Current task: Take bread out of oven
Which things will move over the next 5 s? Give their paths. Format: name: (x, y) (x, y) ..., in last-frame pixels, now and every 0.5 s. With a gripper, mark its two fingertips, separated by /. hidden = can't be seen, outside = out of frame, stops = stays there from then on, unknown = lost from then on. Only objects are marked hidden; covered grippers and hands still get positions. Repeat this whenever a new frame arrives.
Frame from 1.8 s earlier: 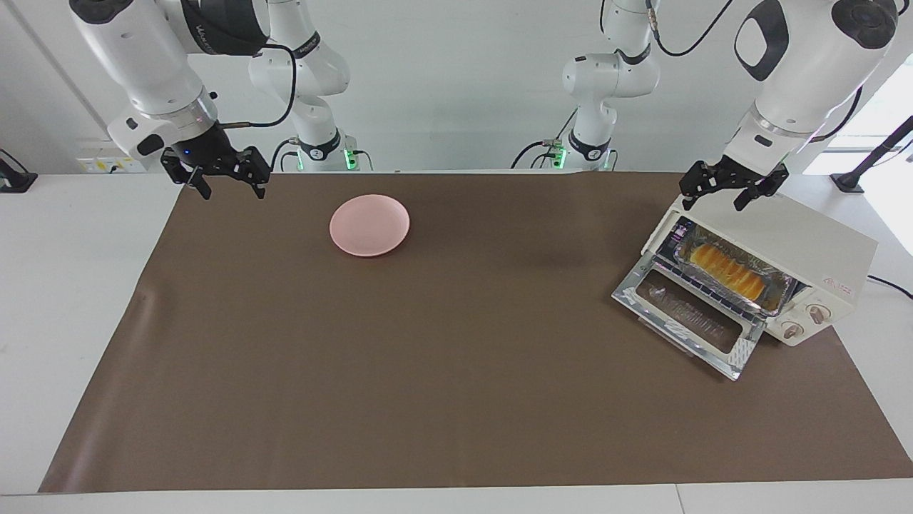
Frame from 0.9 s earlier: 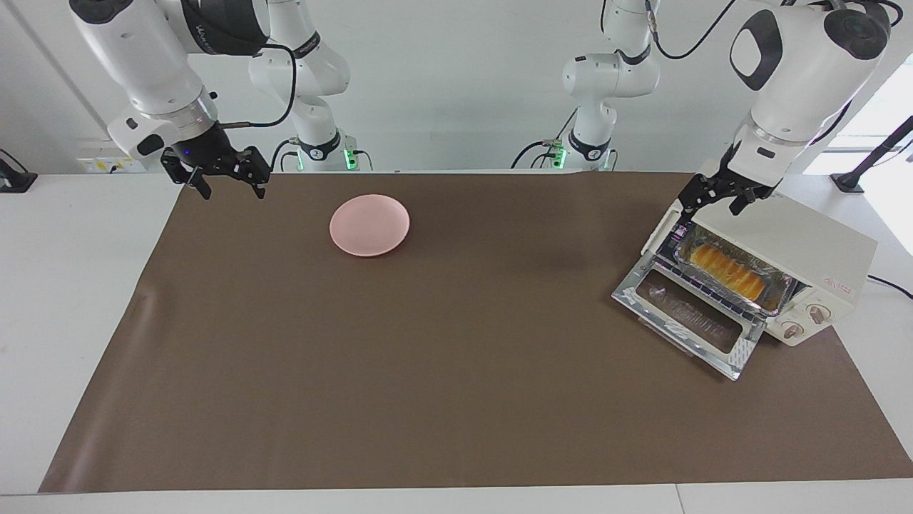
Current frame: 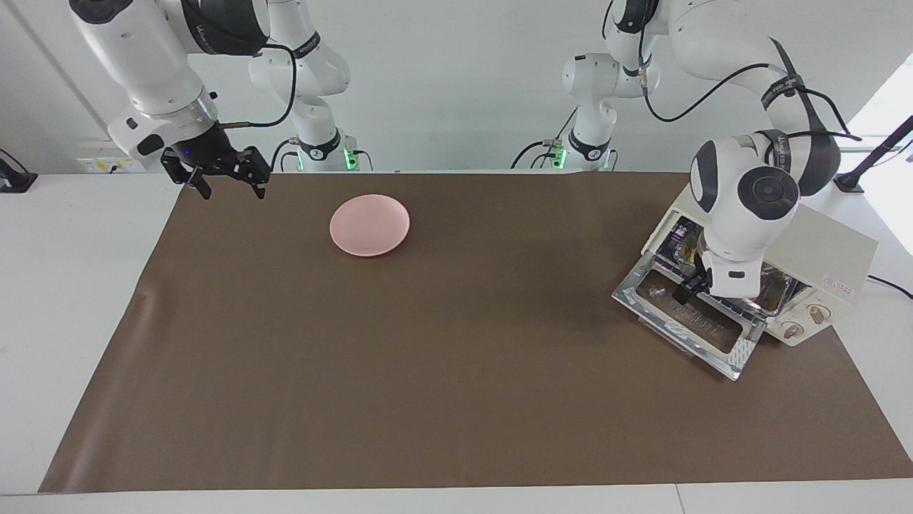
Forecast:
ridged yellow bread loaf: hidden hidden (726, 271) (726, 271) (725, 284) (668, 304) (576, 313) (494, 295) (451, 283) stops
foil tray: (729, 273) (729, 273) (729, 273) (729, 273) (730, 283) (673, 301) (584, 312) (506, 292) (459, 280) stops
robot's left gripper: (687, 300)/(718, 272) (693, 302)/(722, 273) (691, 304)/(718, 276) (687, 307)/(713, 280) (697, 298)/(703, 292) (672, 311)/(672, 310) (547, 311)/(548, 310) (465, 286)/(466, 286) (427, 273)/(428, 273) (420, 272)/(439, 272) (458, 268)/(498, 263)

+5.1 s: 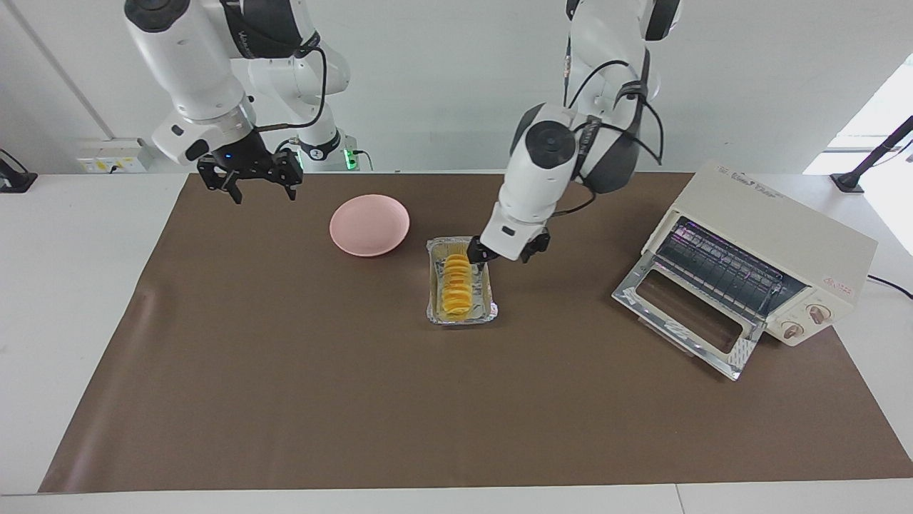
ridged yellow bread loaf: (456, 286) (456, 286) (456, 286) (456, 286) (452, 288) (422, 299) (368, 310) (356, 310) stops
foil tray: (461, 281) (461, 281) (461, 281) (461, 281) (456, 284) (428, 296) (372, 307) (357, 307) stops
robot's left gripper: (489, 268)/(529, 260) (605, 261)/(645, 248) (681, 213)/(723, 207) (684, 206)/(727, 200) (678, 196)/(721, 190) (679, 189)/(723, 185) stops
robot's right gripper: (246, 201)/(296, 198) (344, 256)/(389, 249) (397, 280)/(437, 278) (413, 278)/(444, 277) (432, 279)/(433, 279) (397, 291)/(398, 291) (329, 302)/(330, 302) (318, 301)/(323, 300) (305, 300)/(343, 293) (329, 313)/(370, 306) (337, 313)/(370, 309)

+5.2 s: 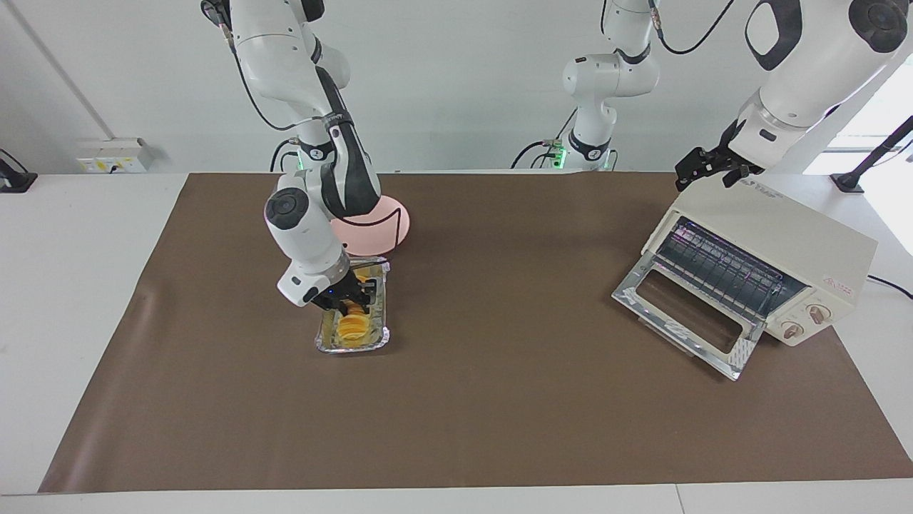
ridged yellow bread loaf: (354, 308) (354, 298) (349, 248) (356, 207) (368, 211) (369, 220) stops
robot's right gripper: (346, 313)/(367, 311) (351, 305)/(355, 304) (338, 241)/(341, 240) (355, 211)/(357, 210) (366, 214)/(369, 214) (367, 224)/(369, 223) (356, 225)/(378, 223) (330, 219)/(369, 215) (268, 203)/(316, 200) (227, 198)/(278, 196) (224, 196)/(275, 195)

